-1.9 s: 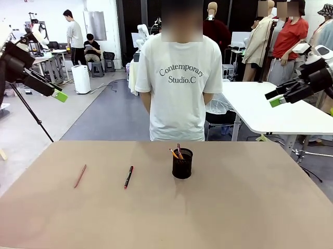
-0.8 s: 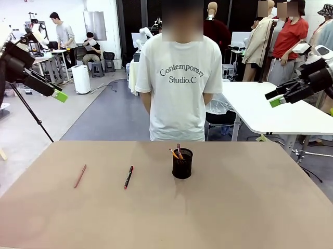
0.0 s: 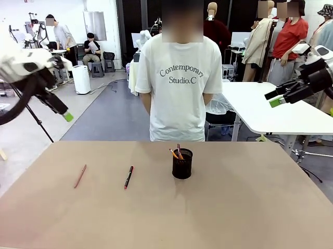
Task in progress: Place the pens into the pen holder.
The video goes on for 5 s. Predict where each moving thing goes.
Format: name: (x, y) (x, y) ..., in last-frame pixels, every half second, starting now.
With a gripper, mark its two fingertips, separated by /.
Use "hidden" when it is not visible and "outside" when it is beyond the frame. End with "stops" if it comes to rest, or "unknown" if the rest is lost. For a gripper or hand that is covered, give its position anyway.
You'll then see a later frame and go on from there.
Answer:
robot's left gripper: (69, 118)/(58, 109) (87, 128)/(69, 120) (90, 130)/(72, 122) (91, 141)/(70, 133) (117, 152)/(96, 146) (133, 154)/(113, 150) (137, 157)/(118, 153) (139, 161)/(120, 157) (142, 168)/(122, 165) (141, 173)/(121, 170) (139, 173)/(121, 171)

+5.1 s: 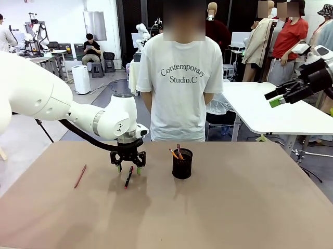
black pen with red cap: (129, 177) (129, 177) (129, 177) (137, 170) (141, 154) (149, 134) (150, 127) (161, 123) (180, 117) (187, 130) (186, 141)
robot's left gripper: (139, 173)/(121, 171) (135, 174)/(127, 173) (132, 174)/(130, 174) (141, 168)/(139, 168) (148, 150)/(146, 150) (157, 124)/(156, 124) (154, 121)/(153, 120) (162, 117)/(161, 116) (183, 112)/(183, 111) (191, 125)/(190, 123) (190, 130)/(190, 128)

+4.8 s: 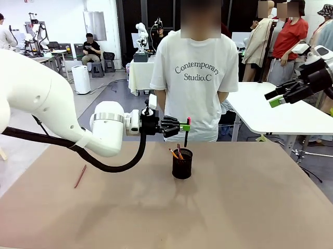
black pen with red cap: (187, 133) (186, 154) (184, 163) stops
robot's left gripper: (190, 128)/(190, 126) (191, 131)/(191, 129) (190, 133)/(189, 126) (187, 135)/(186, 123) (188, 135)/(186, 123) (184, 136)/(183, 124) (164, 127)/(164, 117) (128, 130)/(123, 122) (97, 149)/(87, 142) (85, 153)/(69, 147) (86, 153)/(70, 147)

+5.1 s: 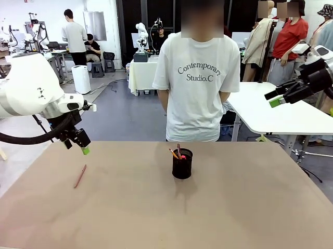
pink pen: (80, 176) (80, 176) (80, 176) (80, 176) (80, 176) (80, 176) (80, 176) (80, 176) (81, 177) (84, 179) (95, 165)
robot's left gripper: (86, 153)/(70, 147) (84, 158)/(67, 152) (87, 159)/(68, 156) (88, 164)/(69, 161) (89, 168)/(70, 166) (91, 168)/(71, 166) (92, 170)/(72, 169) (89, 172)/(76, 171) (84, 171)/(81, 171) (86, 172)/(84, 172) (101, 160)/(100, 161)

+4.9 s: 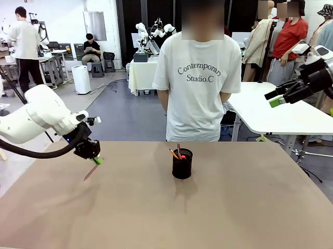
pink pen: (94, 169) (102, 148) (113, 132) (114, 133) (121, 129) (138, 118) (154, 111) (168, 111) (182, 111) (188, 121) (190, 134)
robot's left gripper: (100, 164)/(98, 165) (108, 141)/(107, 142) (116, 123)/(115, 123) (118, 124)/(117, 124) (119, 123)/(118, 122) (137, 108)/(137, 107) (162, 101)/(162, 99) (184, 102)/(183, 100) (188, 104)/(187, 103) (189, 111)/(188, 109) (195, 130)/(195, 129)

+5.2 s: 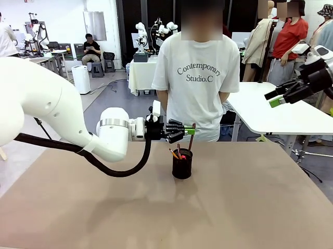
pink pen: (191, 139) (190, 150) (183, 163) stops
robot's left gripper: (195, 132)/(195, 131) (195, 136)/(194, 132) (193, 138)/(192, 127) (192, 140)/(190, 126) (192, 140)/(190, 126) (181, 136)/(180, 122) (159, 130)/(160, 115) (133, 127)/(134, 117) (118, 119)/(118, 110) (108, 109)/(108, 99) (106, 107)/(106, 97)

